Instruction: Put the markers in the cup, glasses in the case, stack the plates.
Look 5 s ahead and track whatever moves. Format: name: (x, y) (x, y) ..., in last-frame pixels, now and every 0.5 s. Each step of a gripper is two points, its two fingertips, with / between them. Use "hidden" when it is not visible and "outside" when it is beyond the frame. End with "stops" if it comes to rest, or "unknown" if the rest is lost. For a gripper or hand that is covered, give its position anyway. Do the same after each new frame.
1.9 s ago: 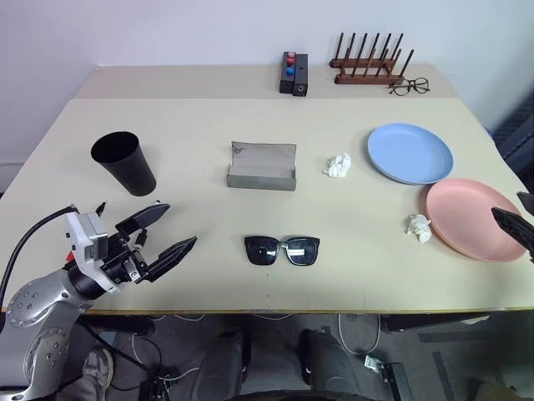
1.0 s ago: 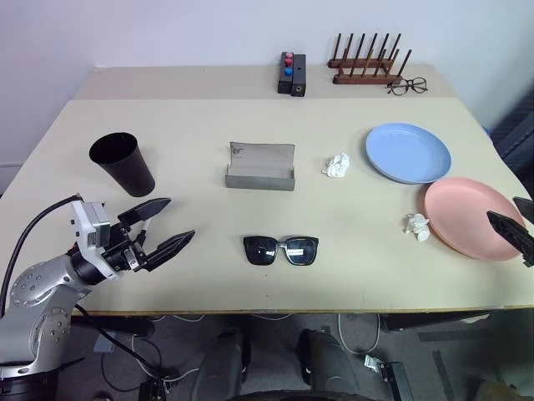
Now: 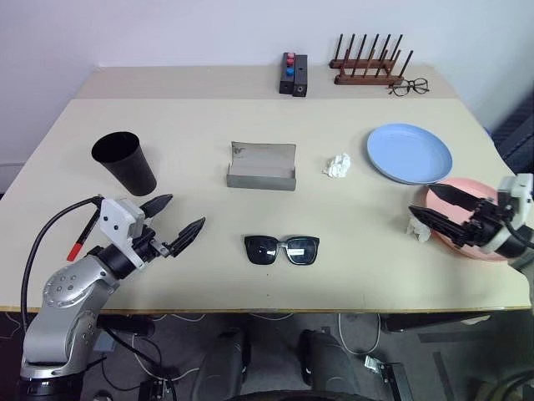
white marker with black cap: (147, 226) hidden hidden (144, 226) (144, 226) (146, 225) (159, 223) (133, 130) (81, 33) (38, 53) (68, 88)
left gripper: (173, 195)/(205, 218) (158, 198)/(196, 215) (144, 200)/(186, 211) (126, 208)/(171, 217) (122, 216)/(163, 223) (137, 220)/(154, 223) (157, 221)/(163, 222) (131, 129)/(138, 128) (78, 33)/(87, 30) (34, 53)/(42, 48) (64, 87)/(72, 83)
right gripper: (428, 185)/(409, 207) (381, 176)/(367, 203) (335, 166)/(326, 198) (311, 167)/(306, 201) (305, 172)/(303, 208) (308, 172)/(306, 209) (315, 173)/(312, 209) (317, 160)/(310, 193) (311, 140)/(303, 173) (295, 134)/(291, 172) (288, 132)/(285, 170)

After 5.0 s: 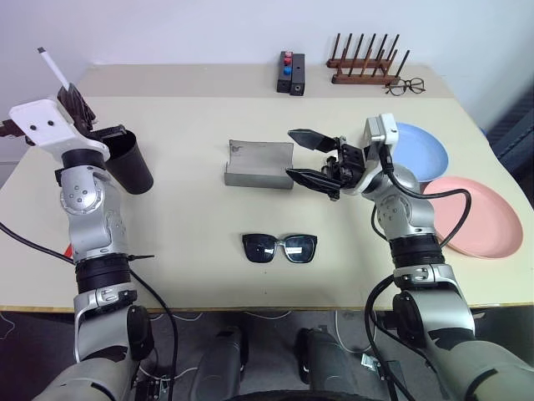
white marker with black cap: (68, 88) (88, 100) (91, 113) hidden hidden hidden hidden hidden hidden hidden hidden
black marker with red cap: (83, 231) (83, 231) (83, 231) (83, 231) (81, 232) (76, 235) (75, 236) (71, 238) (73, 240) (78, 242) (125, 251)
black cup: (121, 162) (121, 162) (121, 162) (121, 162) (119, 162) (114, 163) (113, 163) (109, 164) stops
left gripper: (64, 87)/(72, 83) (83, 99)/(91, 96) (86, 112)/(95, 109) (73, 117)/(104, 113) (45, 116)/(86, 107) (8, 110)/(19, 96) (0, 158)/(28, 166) (32, 203)/(75, 208) (57, 221)/(86, 223) (78, 232)/(84, 234) (131, 241)/(133, 244)
right gripper: (288, 132)/(285, 170) (289, 138)/(285, 174) (289, 138)/(285, 174) (290, 140)/(286, 176) (292, 143)/(288, 178) (295, 145)/(291, 179) (301, 162)/(300, 195) (300, 182)/(305, 218) (297, 185)/(303, 222) stops

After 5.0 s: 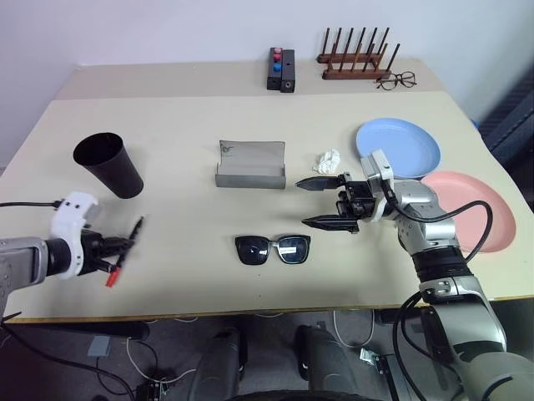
black marker with red cap: (125, 251) (168, 119) (57, 45) (41, 79) (55, 110) (89, 145) (113, 166) (116, 167) stops
left gripper: (131, 241)/(133, 244) (164, 114)/(171, 116) (48, 39)/(57, 36) (34, 76)/(42, 72) (33, 97)/(49, 90) (29, 105)/(66, 92) (8, 113)/(56, 94) outside outside outside outside
right gripper: (295, 184)/(302, 221) (304, 154)/(302, 190) (303, 127)/(295, 162) (300, 129)/(292, 163) (300, 129)/(292, 163) (303, 127)/(294, 161) stops

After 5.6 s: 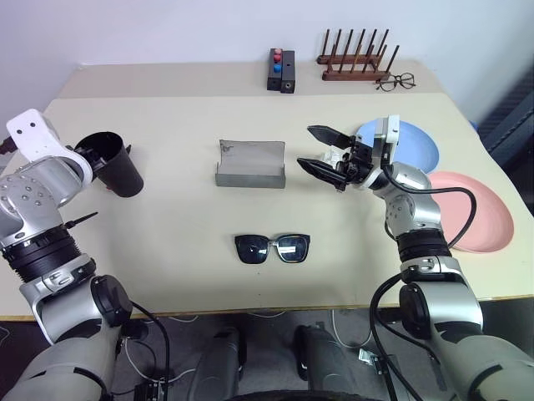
black cup: (110, 164) (120, 153) (133, 140) (148, 134) (157, 139) stops
left gripper: (63, 170)/(93, 153) (86, 158)/(107, 146) (110, 140)/(120, 135) (133, 132)/(142, 128) (144, 136)/(153, 132) (139, 142)/(158, 129) (131, 148)/(163, 124) (79, 152)/(116, 133) (27, 157)/(70, 142) (51, 167)/(93, 160) (84, 168)/(123, 167)
right gripper: (307, 127)/(297, 159) (309, 127)/(299, 159) (310, 127)/(300, 159) (315, 131)/(303, 161) (316, 131)/(305, 163) (317, 136)/(308, 168) (317, 141)/(310, 175) (314, 140)/(308, 174) (311, 139)/(306, 173) (303, 145)/(299, 180) (301, 145)/(295, 180)

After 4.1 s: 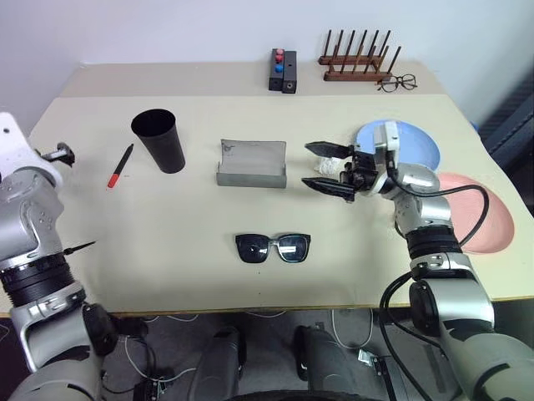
black marker with red cap: (118, 167) (118, 167) (118, 167) (116, 165) (76, 131) (34, 81) (75, 75) (115, 69) (139, 85) (155, 112) (163, 137)
left gripper: (25, 167)/(69, 155) (58, 168)/(99, 162) (90, 168)/(128, 168) (106, 173)/(123, 173) (77, 142)/(84, 139) (40, 96)/(48, 92) (77, 92)/(86, 90) (114, 89)/(123, 88) (128, 96)/(144, 97) (121, 99)/(152, 104) (115, 100)/(160, 109)
right gripper: (305, 145)/(301, 180) (302, 145)/(298, 180) (300, 145)/(295, 180) (306, 143)/(299, 176) (313, 139)/(304, 172) (319, 134)/(311, 167) (325, 133)/(317, 166) (331, 132)/(324, 166) (334, 131)/(326, 165) stops

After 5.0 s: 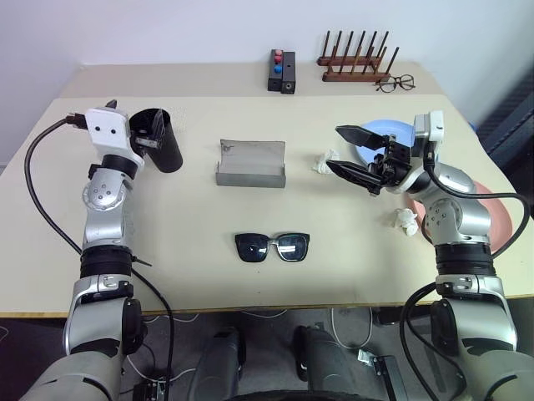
gray glasses case: (252, 164) (252, 164) (252, 164) (252, 164) (250, 158) (249, 156) (262, 169) (271, 181) (276, 187) (282, 189) (284, 189)
left gripper: (115, 100)/(160, 109) (160, 117)/(189, 134) (205, 134)/(218, 159) (246, 149)/(246, 183) (242, 159)/(242, 177) (239, 168)/(240, 173) (249, 176)/(250, 181) (257, 190)/(258, 195) (263, 197)/(263, 203) (269, 195)/(267, 206) (273, 199)/(268, 222)
right gripper: (335, 128)/(326, 161) (342, 141)/(331, 174) (349, 155)/(336, 187) (355, 166)/(340, 197) (356, 163)/(341, 194) (358, 161)/(342, 192) (362, 162)/(347, 194) (396, 188)/(383, 220) (425, 207)/(410, 239) (434, 210)/(418, 242) (430, 210)/(413, 241)

